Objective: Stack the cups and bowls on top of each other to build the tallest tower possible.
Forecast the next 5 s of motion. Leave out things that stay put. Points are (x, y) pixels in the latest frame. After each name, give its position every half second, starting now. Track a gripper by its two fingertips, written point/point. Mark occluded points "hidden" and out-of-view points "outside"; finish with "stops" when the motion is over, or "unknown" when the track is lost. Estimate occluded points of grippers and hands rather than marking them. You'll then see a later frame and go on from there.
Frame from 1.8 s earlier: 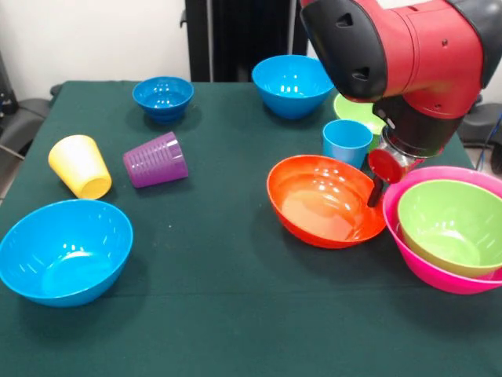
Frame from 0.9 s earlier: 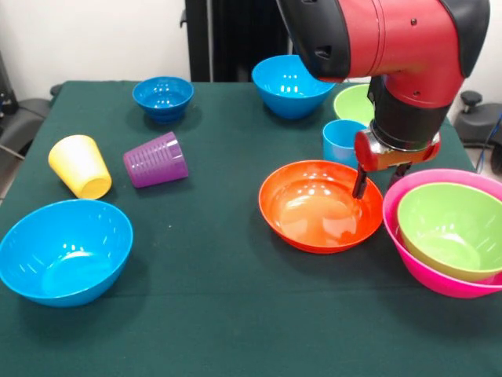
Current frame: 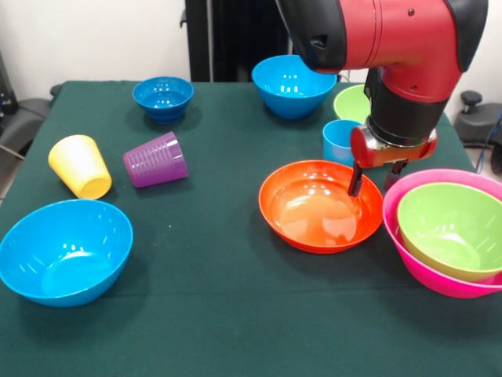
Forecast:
orange bowl: (322, 207) (322, 207) (322, 207) (317, 206) (317, 206) (316, 205) (315, 204) (316, 204) (318, 203) (324, 202) (330, 199)
gripper: (388, 191)/(362, 196) (383, 193)/(358, 197) (376, 194)/(352, 199) (368, 199)/(362, 200) (368, 199)/(362, 200) (368, 199)/(362, 200) (371, 197)/(368, 198) (373, 194)/(373, 194) (373, 191)/(373, 191) (379, 188)/(379, 188) (385, 180)/(385, 180)

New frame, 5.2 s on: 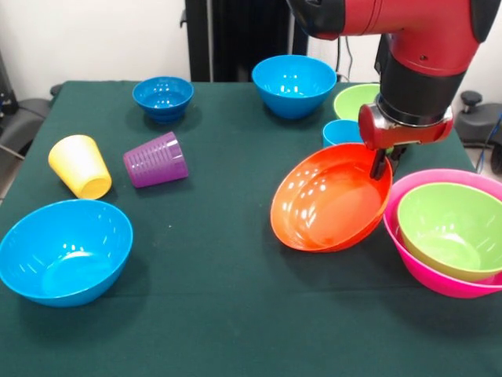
orange bowl: (332, 197) (333, 192) (333, 180) (335, 172) (335, 167) (332, 156) (329, 148) (330, 144) (331, 141) (331, 140) (332, 134)
gripper: (386, 179)/(386, 179) (388, 173)/(388, 173) (390, 160)/(390, 160) (394, 152)/(394, 152) (394, 148)/(394, 148) (387, 137)/(387, 137) (384, 129)/(384, 129) (386, 124)/(386, 124) (387, 122)/(387, 122) (387, 122)/(387, 122) (389, 113)/(389, 113)

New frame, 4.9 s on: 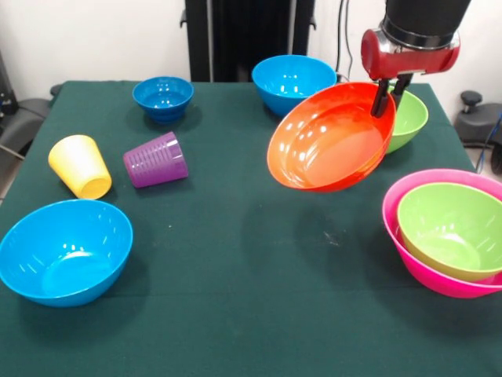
orange bowl: (332, 137) (332, 122) (330, 114) (328, 110) (324, 108) (319, 105) (319, 99) (336, 88) (345, 88) (329, 93) (318, 97)
gripper: (388, 118)/(388, 118) (389, 104)/(389, 104) (387, 95)/(387, 95) (384, 91)/(384, 91) (378, 89)/(378, 89) (374, 86)/(374, 86) (371, 81)/(371, 81) (385, 67)/(385, 67) (396, 68)/(396, 68) (381, 75)/(381, 75) (368, 77)/(368, 77)

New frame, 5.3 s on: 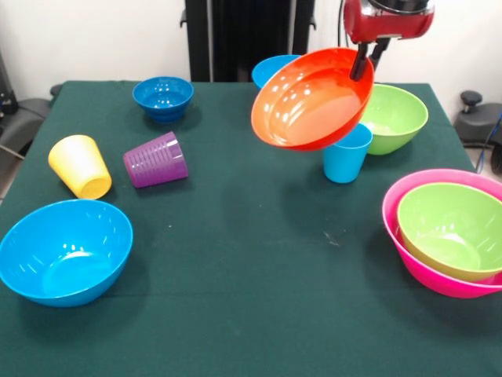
orange bowl: (313, 99) (307, 97) (310, 97) (311, 97) (313, 97) (317, 96) (322, 95) (323, 95) (318, 94) (313, 96) (316, 99)

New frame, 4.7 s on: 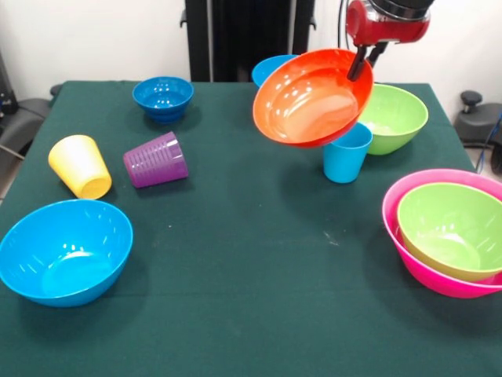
orange bowl: (313, 98) (318, 99) (321, 98) (324, 97) (327, 97) (331, 96) (332, 93) (329, 92) (327, 95) stops
gripper: (361, 81)/(361, 81) (365, 82)/(365, 82) (367, 81)/(367, 81) (371, 80)/(371, 80) (373, 80)/(373, 80) (376, 79)/(376, 79) (377, 76)/(377, 76) (374, 75)/(374, 75) (370, 80)/(370, 80) (371, 83)/(371, 83) (370, 85)/(370, 85)

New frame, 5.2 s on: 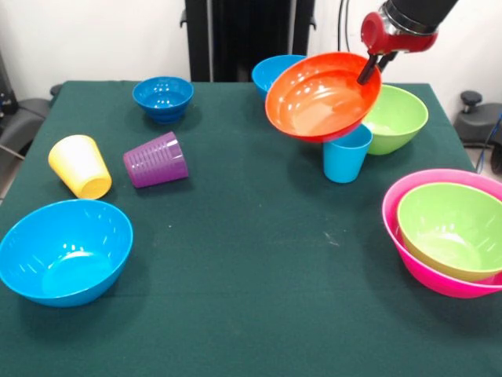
orange bowl: (323, 97) (328, 102) (332, 106) (331, 108) (327, 108) (331, 108) (336, 109) (340, 112) stops
gripper: (370, 85)/(370, 85) (373, 88)/(373, 88) (377, 90)/(377, 90) (376, 91)/(376, 91) (372, 93)/(372, 93) (375, 92)/(375, 92) (381, 93)/(381, 93) (385, 96)/(385, 96) stops

